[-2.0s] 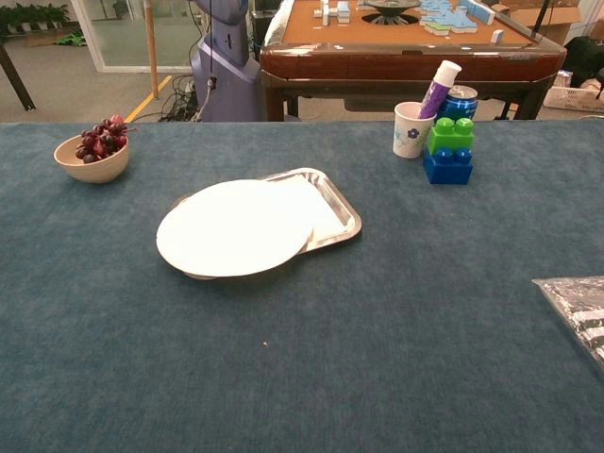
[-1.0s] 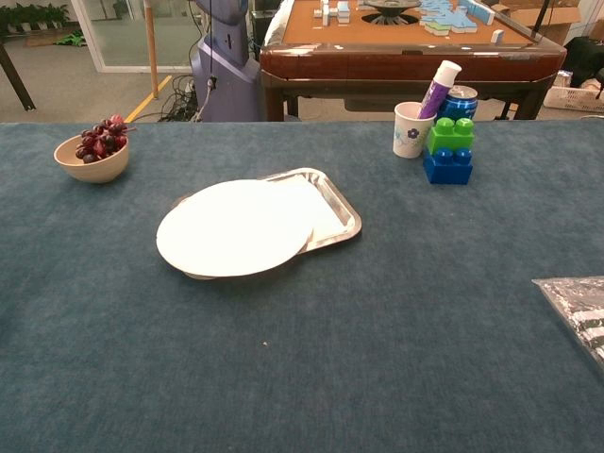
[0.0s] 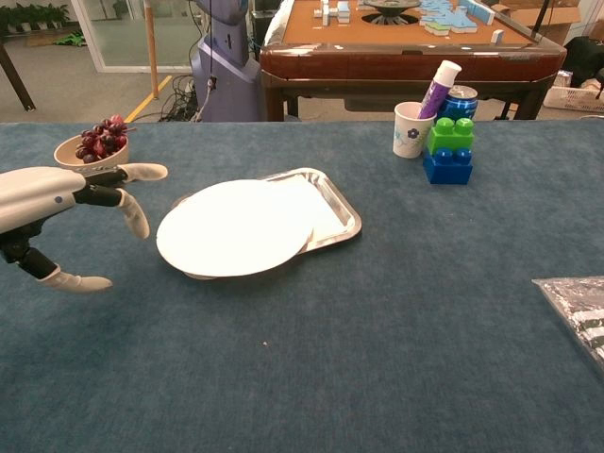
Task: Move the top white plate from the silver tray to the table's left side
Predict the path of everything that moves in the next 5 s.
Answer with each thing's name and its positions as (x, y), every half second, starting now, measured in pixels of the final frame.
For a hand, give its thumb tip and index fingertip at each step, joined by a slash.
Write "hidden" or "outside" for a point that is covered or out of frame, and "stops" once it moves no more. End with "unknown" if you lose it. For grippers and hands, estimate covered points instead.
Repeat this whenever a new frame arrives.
five-fingered robot hand: (110, 283)/(145, 236) (140, 287)/(170, 243) (153, 285)/(174, 246) (162, 285)/(184, 245) (170, 281)/(207, 219) (177, 277)/(206, 230) (180, 279)/(205, 236) (183, 271)/(204, 240) (182, 261)/(198, 242) (181, 256)/(190, 246) (177, 253)/(182, 246)

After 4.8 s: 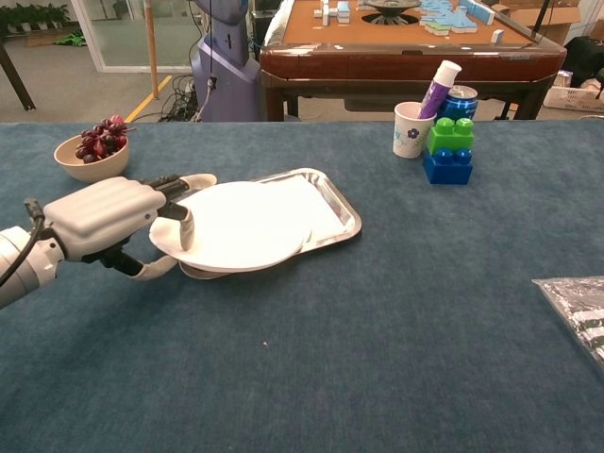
white plate: (228, 226) (221, 223) (204, 219) (187, 209) (182, 210) (186, 206) (189, 200) (186, 181) (162, 161) (103, 151) (46, 154)
white plate: (235, 227) (235, 227) (227, 226) (213, 223) (209, 227) stops
five-fingered robot hand: (180, 256)/(186, 248) (173, 249)/(176, 243) (156, 237)/(157, 231) (149, 223)/(148, 215) (155, 215)/(154, 208) (161, 203)/(160, 198) (163, 192)/(163, 186) (155, 168)/(154, 161) (128, 143)/(127, 136) (68, 131)/(66, 124) (16, 140)/(15, 132)

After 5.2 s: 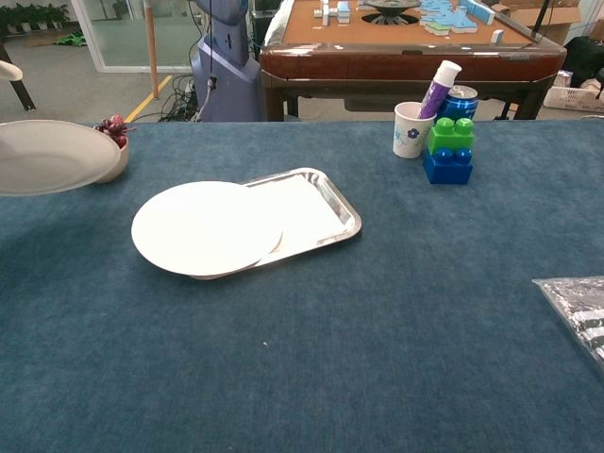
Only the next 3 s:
white plate: (25, 158) (8, 188) (5, 201) (5, 224) (13, 264) stops

